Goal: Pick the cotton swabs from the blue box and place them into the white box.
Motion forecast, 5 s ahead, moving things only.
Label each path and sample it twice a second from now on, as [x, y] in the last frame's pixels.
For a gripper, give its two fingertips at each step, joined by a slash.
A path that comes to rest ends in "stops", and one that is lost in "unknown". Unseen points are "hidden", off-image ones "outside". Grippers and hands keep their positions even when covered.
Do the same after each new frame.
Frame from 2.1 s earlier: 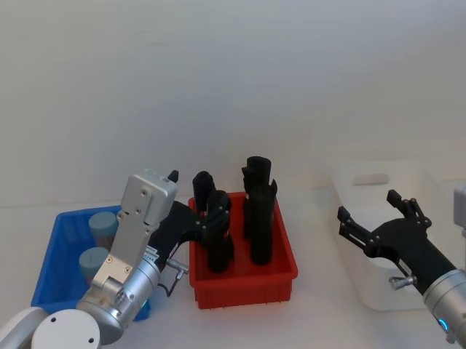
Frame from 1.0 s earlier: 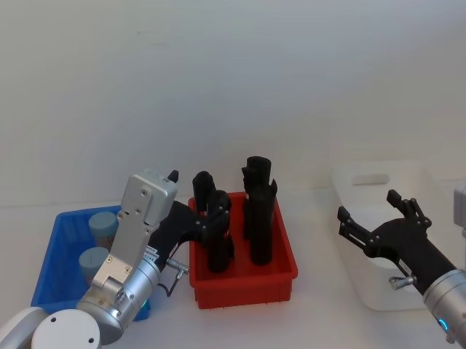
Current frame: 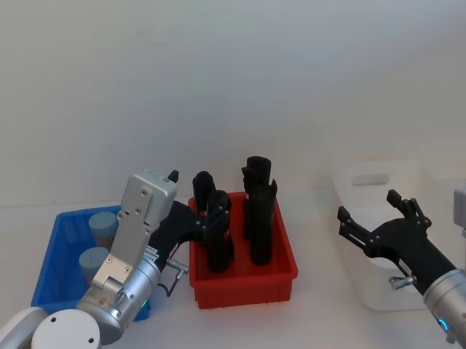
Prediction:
cotton swab jar with blue lid: [97, 270] [97, 270] [97, 270] [97, 270] [97, 270] [97, 270] [97, 270] [97, 270] [98, 270] [97, 270] [99, 259]
robot's left gripper: [174, 177]/[221, 199] [169, 178]/[216, 200] [148, 187]/[194, 204] [125, 198]/[170, 209] [101, 210]/[145, 217] [80, 223]/[124, 228] [73, 236]/[116, 239] [72, 244]/[114, 246] [72, 250]/[114, 251] [79, 254]/[107, 254] [83, 237]/[110, 238]

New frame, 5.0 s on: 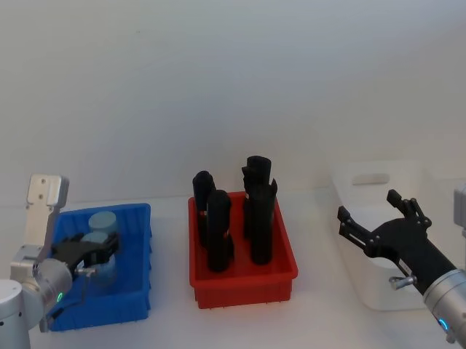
cotton swab jar with blue lid: [99, 259] [125, 223] [163, 203] [208, 194] [232, 190] [239, 189] [240, 189] stops
robot's left gripper: [83, 237]/[110, 238] [109, 197]/[137, 203] [154, 176]/[180, 188] [203, 165]/[227, 181] [228, 160]/[250, 177] [235, 159]/[257, 176] stops
robot's right gripper: [341, 211]/[388, 194] [341, 211]/[388, 194] [341, 211]/[388, 194] [341, 211]/[388, 194] [341, 211]/[388, 194] [330, 213]/[376, 193] [304, 217]/[343, 190] [269, 212]/[303, 181] [249, 211]/[278, 179] [232, 213]/[258, 182] [227, 205]/[244, 183]

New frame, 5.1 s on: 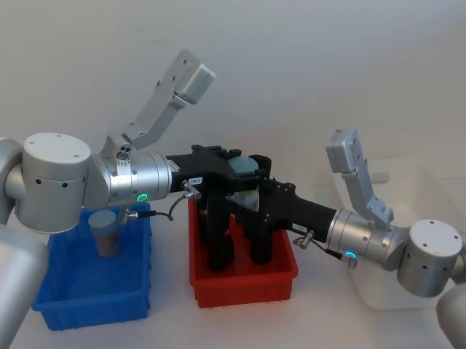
cotton swab jar with blue lid: [242, 188] [243, 185] [248, 184] [270, 181] [315, 177] [364, 173] [393, 182] [398, 205] [392, 241] [384, 274] [384, 274]
robot's right gripper: [226, 203]/[243, 183] [226, 200]/[242, 180] [228, 199]/[244, 179] [252, 196]/[270, 179] [296, 187]/[318, 172] [347, 179]/[372, 167] [378, 192]/[405, 184] [381, 204]/[408, 196] [376, 210]/[415, 198] [377, 207]/[418, 195] [380, 203]/[422, 190]

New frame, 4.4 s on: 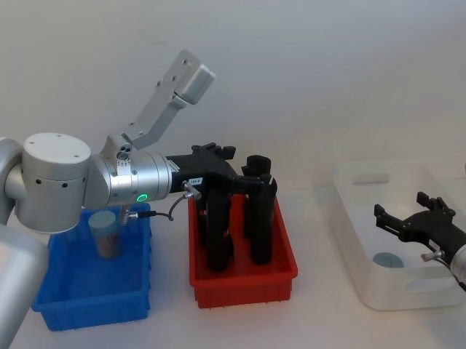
robot's left gripper: [231, 154]/[265, 181] [231, 154]/[265, 181] [231, 154]/[265, 181] [224, 157]/[259, 185] [210, 163]/[248, 191] [195, 168]/[237, 194] [178, 175]/[224, 198] [174, 177]/[222, 199] stops
robot's right gripper: [377, 208]/[418, 196] [380, 203]/[421, 190] [381, 201]/[423, 188] [366, 205]/[409, 191] [345, 210]/[392, 193] [341, 211]/[388, 194] stops

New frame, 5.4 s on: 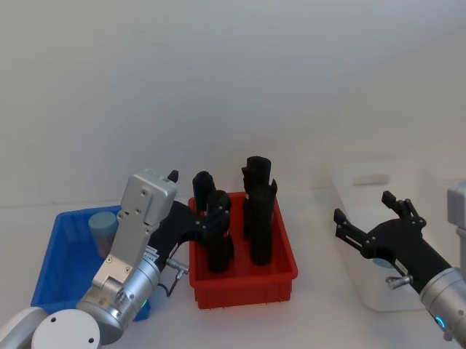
black cylindrical roll: [261, 224] [261, 224] [261, 224] [261, 224] [261, 224] [261, 224] [261, 224] [260, 224] [259, 217] [268, 195] [285, 161]
robot's right gripper: [337, 213]/[383, 195] [328, 212]/[371, 193] [303, 211]/[341, 191] [277, 213]/[312, 193] [266, 212]/[300, 192] [255, 212]/[287, 192] [246, 210]/[276, 191] [239, 207]/[261, 192] [241, 201]/[256, 191] [249, 175]/[265, 165] [271, 140]/[289, 131]

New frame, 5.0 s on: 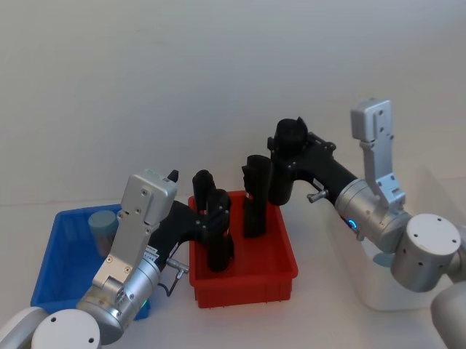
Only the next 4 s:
black cylindrical roll: [285, 161] [325, 148] [375, 152] [398, 173] [403, 195] [392, 227] stops
robot's right gripper: [271, 140]/[289, 131] [311, 124]/[332, 117] [363, 127]/[386, 121] [385, 147]/[408, 142] [389, 170]/[412, 165] [385, 178]/[417, 172] [379, 180]/[424, 172] stops

